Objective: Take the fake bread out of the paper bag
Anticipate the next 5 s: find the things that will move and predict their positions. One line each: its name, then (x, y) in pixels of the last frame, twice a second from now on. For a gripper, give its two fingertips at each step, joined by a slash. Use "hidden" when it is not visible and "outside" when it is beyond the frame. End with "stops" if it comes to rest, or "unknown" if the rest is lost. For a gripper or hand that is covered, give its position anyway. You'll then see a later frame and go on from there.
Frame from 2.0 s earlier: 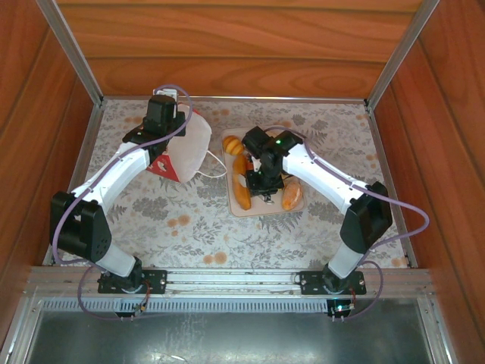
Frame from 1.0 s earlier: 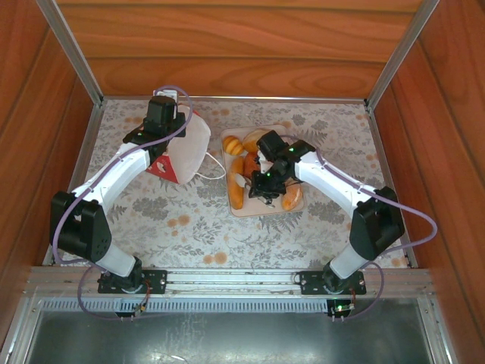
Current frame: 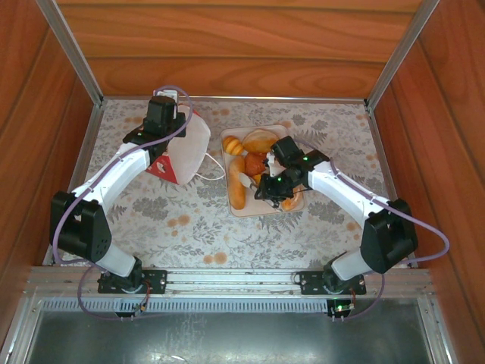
red and white paper bag: (174, 147) (174, 147) (174, 147) (174, 147) (174, 147) (174, 148) (169, 150) (168, 150) (167, 148) (166, 144) (164, 140)
metal tongs with white tips: (259, 190) (261, 191) (264, 191) (267, 188) (269, 180) (229, 166) (200, 164) (188, 165) (181, 165) (179, 163) (179, 160)
robot's left gripper: (173, 115)/(174, 116) (173, 115)/(174, 116) (173, 115)/(174, 116) (173, 116)/(174, 116) (174, 115)/(174, 116) (173, 118)/(174, 119) (178, 123)/(178, 123) (181, 123)/(181, 123) (184, 123)/(185, 123) (183, 122)/(183, 122) (186, 128)/(186, 128)
robot's right gripper: (255, 198)/(262, 199) (257, 199)/(264, 200) (260, 196)/(269, 197) (264, 195)/(275, 197) (265, 189)/(276, 190) (227, 170)/(237, 171) (195, 173)/(205, 174) (185, 173)/(196, 173) (178, 176)/(189, 178) (177, 173)/(188, 176) (177, 172)/(189, 176)

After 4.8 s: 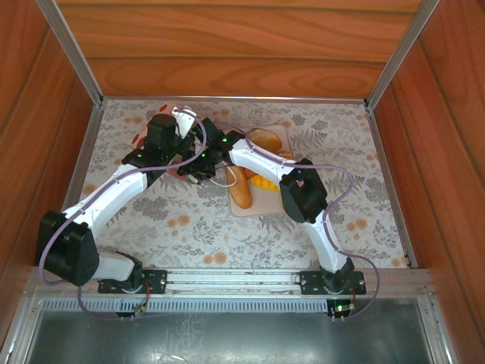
robot's left gripper: (185, 126)/(185, 127) (186, 128)/(186, 128) (186, 128)/(187, 128) (182, 124)/(183, 125) (181, 125)/(182, 125) (183, 117)/(183, 117) (185, 126)/(186, 126) stops
robot's right gripper: (179, 174)/(190, 178) (173, 169)/(185, 174) (176, 171)/(183, 174) (185, 170)/(191, 172) (190, 170)/(196, 171) (182, 175)/(187, 176) (183, 176)/(193, 178) (178, 175)/(188, 178) (173, 174)/(183, 177) (176, 174)/(183, 175) (180, 175)/(187, 177)

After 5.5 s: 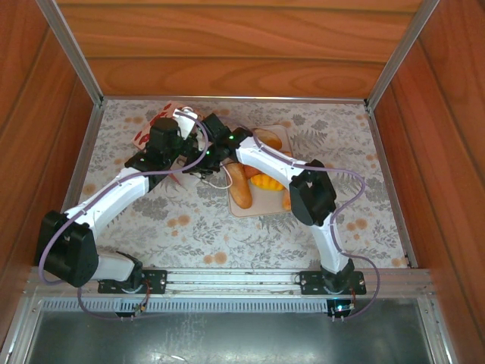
red and white paper bag: (167, 143) (165, 144) (160, 140) (158, 141) (168, 135) (176, 131) (178, 132) stops
metal tongs with white tips: (186, 158) (195, 161) (213, 166) (251, 184) (279, 208) (282, 216) (279, 213) (277, 210) (278, 211) (277, 210) (273, 206)
small oval bread roll: hidden (180, 142) (193, 145) (232, 157) (266, 183) (273, 195) (271, 195) (269, 195) (270, 196) (270, 196) (266, 195)
robot's left gripper: (185, 126)/(186, 126) (182, 126)/(182, 127) (169, 119)/(170, 119) (162, 117)/(162, 117) (159, 112)/(160, 112) (160, 110)/(161, 110) (161, 110)/(162, 110) stops
robot's right gripper: (184, 171)/(190, 173) (193, 174)/(199, 175) (209, 174)/(215, 176) (248, 188)/(256, 189) (280, 220)/(288, 222) (278, 226)/(286, 228) (271, 221)/(281, 224) (272, 222)/(281, 224) (281, 226)/(290, 228) (274, 220)/(286, 222) (268, 218)/(281, 220)

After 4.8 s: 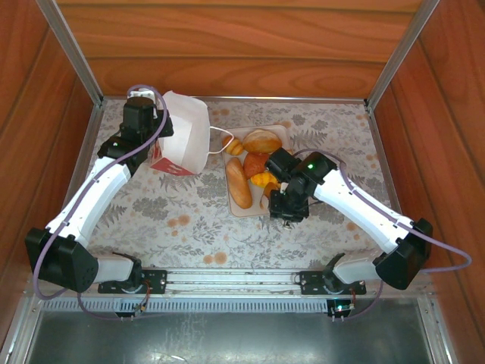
metal tongs with white tips: (276, 209) (273, 205) (274, 204) (277, 209) (274, 206) (277, 208) (283, 208) (281, 202) (279, 196) (286, 189) (305, 181)
robot's left gripper: (161, 113)/(162, 113) (160, 114)/(161, 114) (160, 114)/(160, 114) (160, 114)/(161, 114) (160, 114)/(161, 114) (160, 114)/(161, 114) (160, 114)/(161, 114) (160, 114)/(161, 114) (159, 113)/(159, 113) (146, 112)/(146, 112) (145, 118)/(145, 118)
robot's right gripper: (271, 219)/(284, 221) (263, 216)/(277, 217) (270, 213)/(283, 215) (273, 216)/(287, 219) (270, 214)/(278, 216) (274, 214)/(282, 217) (280, 219)/(287, 221) (267, 209)/(278, 213) (270, 202)/(282, 205) (276, 199)/(287, 202) (298, 189)/(309, 193)

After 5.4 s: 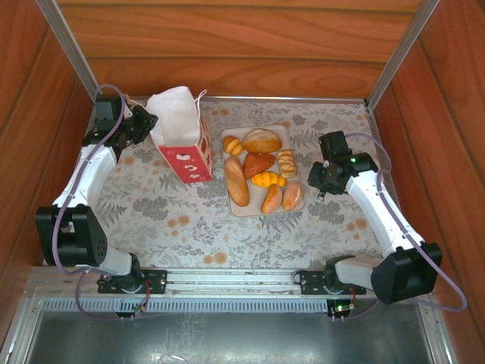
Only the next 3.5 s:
robot's left gripper: (155, 118)/(156, 116) (155, 116)/(161, 108) (144, 115)/(159, 98) (112, 122)/(134, 106) (87, 160)/(114, 141) (102, 176)/(129, 164) (119, 170)/(146, 166) (125, 160)/(152, 159)
robot's right gripper: (314, 180)/(325, 184) (317, 176)/(328, 180) (315, 179)/(327, 183) (317, 181)/(330, 185) (318, 178)/(342, 187) (327, 171)/(353, 181) (325, 172)/(349, 181) (322, 164)/(347, 172)

